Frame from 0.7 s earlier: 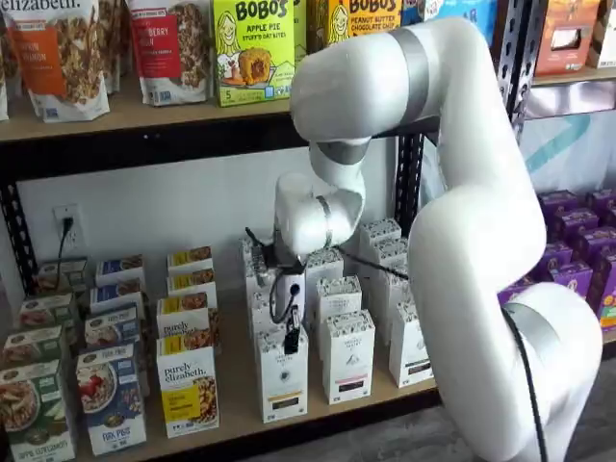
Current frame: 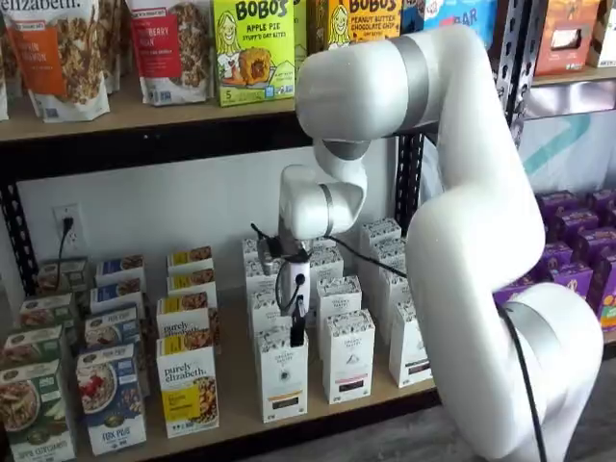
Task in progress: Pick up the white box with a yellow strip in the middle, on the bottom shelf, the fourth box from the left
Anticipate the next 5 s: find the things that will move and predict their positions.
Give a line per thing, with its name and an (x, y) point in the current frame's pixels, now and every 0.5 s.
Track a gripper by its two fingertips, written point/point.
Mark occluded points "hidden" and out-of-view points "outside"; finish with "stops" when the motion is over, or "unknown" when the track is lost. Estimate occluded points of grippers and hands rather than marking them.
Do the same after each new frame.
gripper: (296, 341)/(287, 314) (296, 341)/(287, 315) (294, 343)/(285, 317) (296, 348)/(287, 321) (295, 354)/(287, 327) (295, 359)/(286, 332) (295, 358)/(288, 336) (296, 359)/(289, 336) (295, 356)/(290, 340) stops

